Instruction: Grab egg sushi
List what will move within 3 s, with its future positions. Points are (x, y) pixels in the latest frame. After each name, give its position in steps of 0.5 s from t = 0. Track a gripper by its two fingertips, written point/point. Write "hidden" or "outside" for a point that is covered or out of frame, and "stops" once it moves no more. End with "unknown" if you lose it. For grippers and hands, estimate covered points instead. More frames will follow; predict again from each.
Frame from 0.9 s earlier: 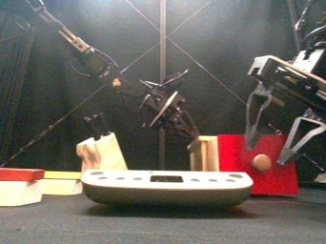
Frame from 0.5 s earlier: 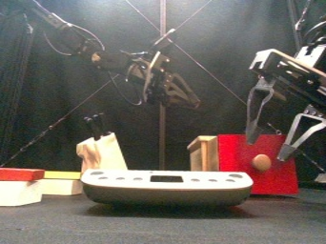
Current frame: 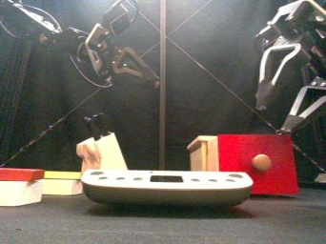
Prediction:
yellow-topped egg sushi block: (60, 183) (60, 183) (60, 183) (60, 183) (60, 183) (60, 183) (68, 162)
left gripper: (156, 87)/(158, 83) (98, 133)/(111, 127) (54, 155)/(72, 153) (26, 174)/(48, 174) (31, 183)/(52, 181) (39, 186)/(55, 183) (52, 168)/(62, 164)
right gripper: (260, 110)/(283, 133) (255, 91)/(275, 115) (255, 91)/(273, 114) (254, 93)/(272, 117) (254, 96)/(273, 119) stops

